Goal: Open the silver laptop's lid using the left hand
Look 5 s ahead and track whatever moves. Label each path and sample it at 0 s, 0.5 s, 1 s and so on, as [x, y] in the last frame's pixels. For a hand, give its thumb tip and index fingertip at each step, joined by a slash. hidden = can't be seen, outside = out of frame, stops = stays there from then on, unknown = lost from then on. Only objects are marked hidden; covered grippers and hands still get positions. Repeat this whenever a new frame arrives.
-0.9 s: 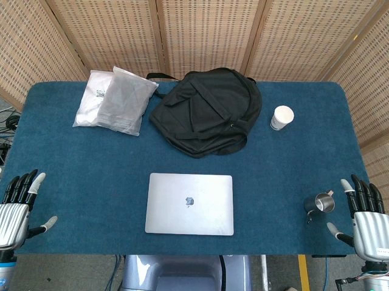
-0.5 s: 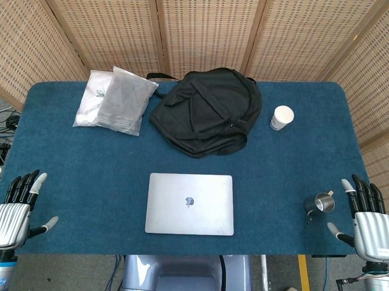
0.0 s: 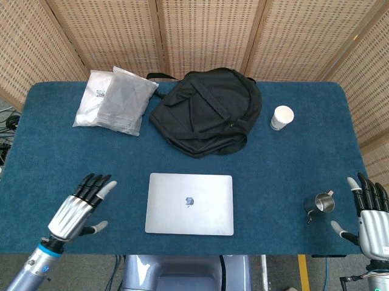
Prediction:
silver laptop: [190, 204] [190, 204] [190, 204] [190, 204] [192, 200] [192, 190] [193, 178] [190, 173] stops
black backpack: [208, 112] [208, 112] [208, 112] [208, 112] [208, 112] [208, 112] [208, 107] stops
left robot hand: [106, 222]/[115, 182] [157, 236]/[180, 206] [182, 240]/[211, 215] [188, 237]/[217, 213] [192, 231]/[216, 209] [193, 218]/[213, 195] [193, 198]/[211, 172] [189, 185]/[205, 158] [186, 178]/[201, 150] [183, 176]/[197, 147] [178, 172]/[193, 142]
right robot hand: [332, 222]/[348, 178] [334, 221]/[352, 177] [336, 220]/[355, 176] [336, 219]/[356, 175] [335, 220]/[354, 175] [332, 220]/[350, 176] [302, 216]/[298, 192] [272, 214]/[258, 202] [247, 211]/[233, 201] [235, 212]/[221, 204] [230, 214]/[217, 207]

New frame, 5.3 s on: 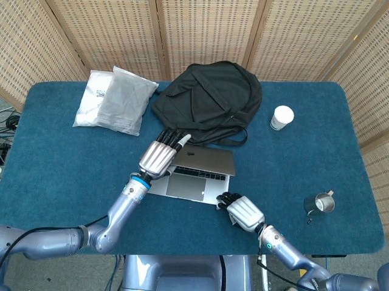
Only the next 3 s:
silver laptop: [189, 172] [189, 172] [191, 162] [191, 157] stops
left robot hand: [175, 166]/[190, 135] [172, 144]/[184, 114] [169, 125]/[177, 95] [161, 112]/[166, 82] [158, 111]/[162, 82] [141, 113]/[146, 67] [92, 137]/[82, 87]
right robot hand: [230, 215]/[218, 208] [230, 215]/[218, 209] [231, 215]/[218, 210] [233, 215]/[220, 210] [234, 216]/[221, 209] [246, 203]/[230, 193] [286, 189]/[281, 164]

